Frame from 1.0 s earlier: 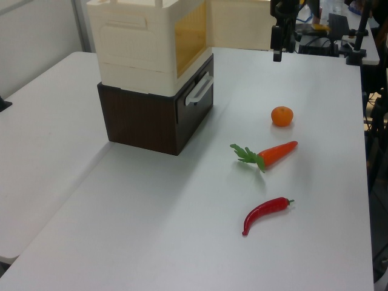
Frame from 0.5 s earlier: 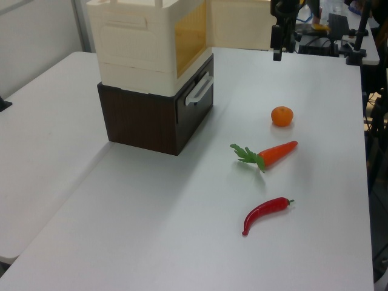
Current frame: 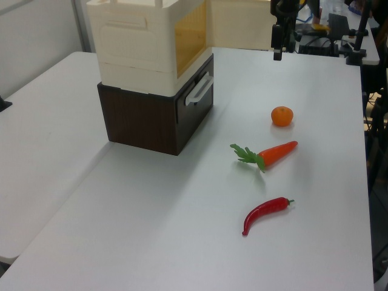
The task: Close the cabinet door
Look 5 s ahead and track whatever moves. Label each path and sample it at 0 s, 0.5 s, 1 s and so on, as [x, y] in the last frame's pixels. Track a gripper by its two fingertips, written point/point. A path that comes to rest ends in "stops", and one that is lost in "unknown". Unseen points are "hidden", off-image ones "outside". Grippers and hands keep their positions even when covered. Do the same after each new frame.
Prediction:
cream cabinet door: [249, 24] [249, 24] [249, 24] [249, 24] [249, 24] [249, 24] [249, 24] [249, 24] [248, 25] [236, 32] [198, 39]
gripper: [286, 48]/[278, 60] [283, 56]/[280, 61] [282, 58]/[282, 58] [279, 43]/[279, 43] [277, 6]/[277, 6] outside outside outside [254, 4]/[254, 4] [233, 10]/[233, 10] [210, 11]/[210, 11]

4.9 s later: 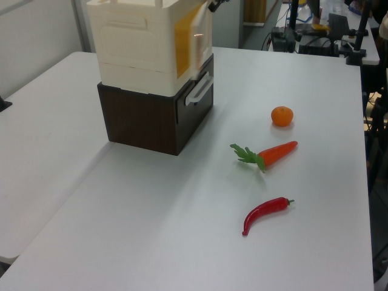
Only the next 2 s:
gripper: [211, 10]/[211, 10] [209, 12]/[208, 12] [216, 29]/[215, 29] [251, 51]/[251, 51] [272, 51]/[270, 56]

